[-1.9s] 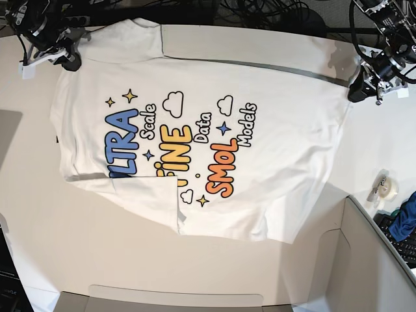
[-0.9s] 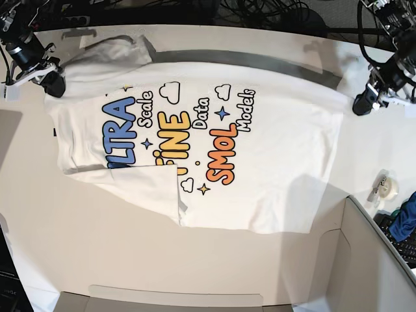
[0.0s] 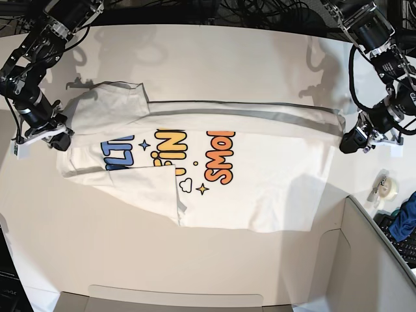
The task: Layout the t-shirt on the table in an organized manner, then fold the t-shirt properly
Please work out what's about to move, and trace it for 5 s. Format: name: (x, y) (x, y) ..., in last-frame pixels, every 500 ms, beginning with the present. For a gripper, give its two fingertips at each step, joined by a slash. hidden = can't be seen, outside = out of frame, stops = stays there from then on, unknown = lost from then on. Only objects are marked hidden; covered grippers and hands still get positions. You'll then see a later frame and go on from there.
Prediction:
white printed t-shirt: (201, 159) (204, 164) (204, 166) (203, 167) (203, 167) (202, 167) (201, 169) (200, 171) (199, 167) (201, 143) (201, 132)
robot's left gripper: (343, 148)/(343, 149) (347, 168)/(347, 168) (345, 163)/(344, 163) (334, 164)/(333, 164) (338, 151)/(334, 161) (334, 160)/(328, 162) (307, 136)/(305, 136) (312, 131)/(310, 130) (315, 128)/(313, 127) (316, 90)/(314, 89) (319, 73)/(317, 73)
robot's right gripper: (71, 143)/(70, 143) (72, 162)/(71, 162) (71, 163)/(70, 163) (87, 168)/(86, 168) (94, 166)/(86, 162) (72, 170)/(59, 166) (70, 159)/(70, 158) (75, 140)/(74, 140) (71, 125)/(70, 125) (62, 103)/(61, 103) (60, 78)/(60, 78)

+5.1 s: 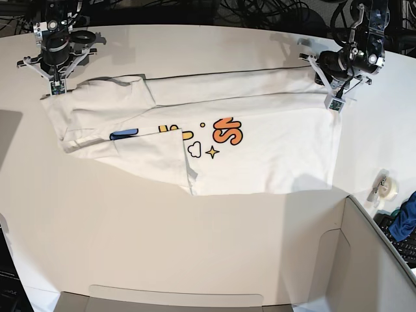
white printed t-shirt: (202, 129) (201, 122) (201, 114) (200, 107) (199, 106) (198, 106) (198, 106) (198, 106) (198, 106) (198, 110) (198, 117)
robot's left gripper: (319, 74)/(317, 73) (319, 74)/(317, 73) (319, 74)/(316, 73) (319, 62)/(317, 61) (317, 72)/(311, 69) (317, 78)/(308, 74) (315, 81)/(306, 77) (314, 79)/(305, 75) (314, 79)/(305, 75) (315, 75)/(306, 71) (311, 72)/(310, 71)
robot's right gripper: (61, 77)/(60, 77) (55, 113)/(55, 113) (58, 91)/(58, 91) (56, 71)/(56, 71) (30, 82)/(30, 82) (74, 117)/(58, 121) (98, 108)/(92, 120) (120, 102)/(116, 114) (117, 105)/(115, 118) (113, 120)/(111, 133) (115, 133)/(115, 134)

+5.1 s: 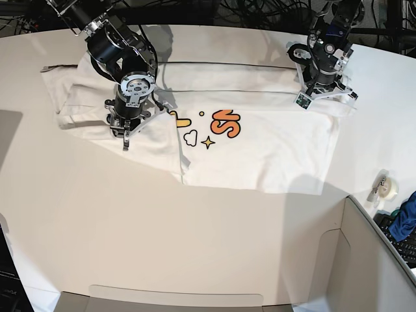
white printed t-shirt: (198, 119) (203, 135) (203, 138) (207, 134) (209, 133) (207, 135) (205, 138) (205, 142) (205, 147) (207, 146) (209, 146)
robot's left gripper: (311, 73)/(310, 72) (313, 73)/(311, 72) (312, 74)/(311, 73) (317, 73)/(315, 72) (317, 73)/(315, 71) (317, 71)/(316, 70) (317, 71)/(316, 69) (317, 69)/(315, 68) (317, 68)/(315, 67) (316, 67)/(315, 66) (317, 65)/(315, 64)
robot's right gripper: (115, 135)/(115, 136) (101, 163)/(101, 164) (97, 167)/(96, 168) (99, 162)/(95, 170) (100, 162)/(99, 165) (93, 189)/(92, 190) (75, 185)/(74, 186) (76, 199)/(65, 206) (55, 227)/(37, 230) (76, 216)/(61, 225) (91, 231)/(69, 250)

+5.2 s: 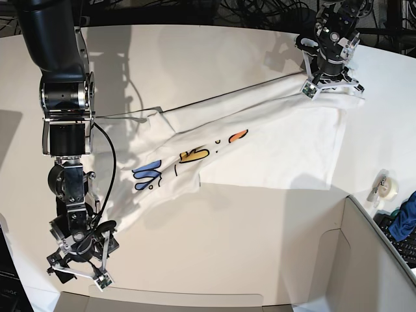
white printed t-shirt: (210, 146) (211, 145) (211, 145) (205, 133) (207, 128) (205, 124) (204, 119) (203, 112) (202, 108) (200, 101) (200, 100)
robot's left gripper: (317, 65)/(315, 64) (319, 64)/(317, 63) (319, 64)/(317, 63) (319, 64)/(318, 63) (322, 56)/(321, 55) (322, 56)/(321, 55) (322, 56)/(321, 55) (322, 57)/(321, 56) (323, 57)/(322, 56) (323, 58)/(321, 56) (328, 68)/(317, 58)
robot's right gripper: (97, 253)/(71, 268) (78, 179)/(63, 187) (85, 152)/(82, 153) (62, 105)/(59, 107) (41, 84)/(38, 86) (75, 104)/(72, 106) (72, 68)/(69, 70) (70, 59)/(67, 61) (70, 51)/(67, 52) (69, 42)/(66, 44) (69, 46)/(66, 48)

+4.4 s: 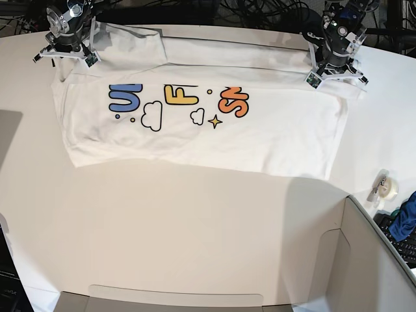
robot's left gripper: (323, 57)/(322, 56) (326, 65)/(315, 54) (341, 85)/(329, 76) (357, 109)/(343, 101) (354, 85)/(354, 85) (359, 81)/(359, 81) (368, 104)/(362, 101) (372, 111)/(361, 106) (369, 110)/(359, 105) (371, 146)/(358, 143) (377, 158)/(367, 163)
robot's right gripper: (69, 41)/(67, 43) (69, 46)/(66, 48) (72, 50)/(63, 56) (74, 56)/(64, 62) (74, 55)/(65, 62) (66, 56)/(56, 62) (73, 60)/(62, 65) (73, 66)/(60, 72) (39, 83)/(25, 87) (15, 149)/outside (53, 159)/(34, 153)

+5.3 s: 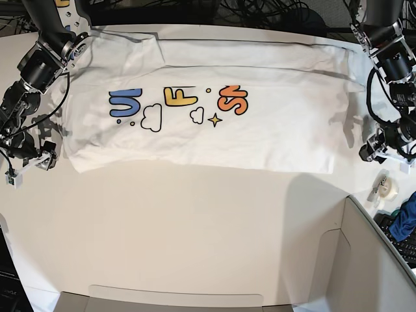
robot's left gripper: (368, 149)/(360, 156) (348, 154)/(343, 162) (339, 158)/(333, 166) (328, 167)/(321, 173) (319, 167)/(312, 173) (315, 167)/(315, 167) (316, 164)/(316, 165) (319, 164)/(318, 164) (319, 164)/(318, 165) (321, 170)/(320, 170) (321, 169)/(320, 169)
robot's right gripper: (56, 160)/(38, 154) (58, 159)/(40, 153) (61, 159)/(42, 152) (59, 160)/(40, 154) (59, 158)/(40, 152) (60, 158)/(41, 152) (81, 156)/(61, 155) (91, 157)/(73, 154) (96, 158)/(85, 157) (96, 162)/(90, 162) (93, 171)/(92, 172)

